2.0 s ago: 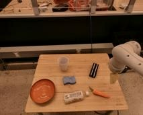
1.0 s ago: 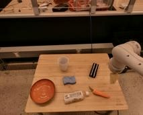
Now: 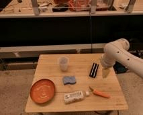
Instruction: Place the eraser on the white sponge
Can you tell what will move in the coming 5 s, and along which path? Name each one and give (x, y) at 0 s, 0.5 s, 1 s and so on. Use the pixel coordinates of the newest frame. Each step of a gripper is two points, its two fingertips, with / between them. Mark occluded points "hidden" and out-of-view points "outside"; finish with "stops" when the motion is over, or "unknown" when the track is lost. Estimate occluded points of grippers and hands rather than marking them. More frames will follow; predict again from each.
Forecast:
robot's right gripper: (103, 78)/(98, 63) (102, 77)/(95, 63) (102, 78)/(94, 64) (102, 78)/(93, 65) (102, 78)/(93, 65) (102, 77)/(93, 65) (101, 77)/(92, 65) (102, 77)/(92, 66) (102, 77)/(92, 67) (102, 78)/(92, 68) (102, 78)/(92, 69)

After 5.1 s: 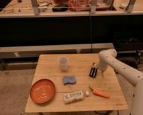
black eraser with white stripes: (94, 70) (94, 70) (94, 70) (95, 72) (97, 74) (97, 75) (94, 74) (91, 74) (87, 75) (83, 75) (77, 76)
robot's right gripper: (102, 79)/(92, 69) (102, 79)/(92, 70) (101, 79)/(91, 71) (101, 80)/(91, 71) (98, 79)/(93, 74) (96, 76)/(95, 75) (93, 76)/(93, 75) (90, 76)/(90, 75) (87, 76)/(86, 76) (82, 77)/(82, 77) (76, 77)/(76, 77)

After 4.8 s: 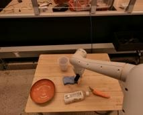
black eraser with white stripes: (78, 76) (76, 77) (73, 77) (70, 78) (70, 78) (71, 79) (70, 79) (70, 79) (70, 80) stops
robot's right gripper: (78, 77)/(77, 77) (76, 78)/(75, 77) (73, 78)/(72, 78) (71, 79)/(70, 78) (71, 79)/(70, 79) (71, 79)/(70, 79) (71, 80)/(69, 80) (71, 80)/(69, 80) (72, 80)/(68, 80) stops

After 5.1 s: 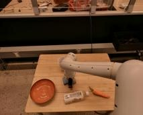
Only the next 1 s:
robot's right gripper: (72, 81)/(67, 81) (76, 81)/(63, 81) (76, 81)/(62, 81)

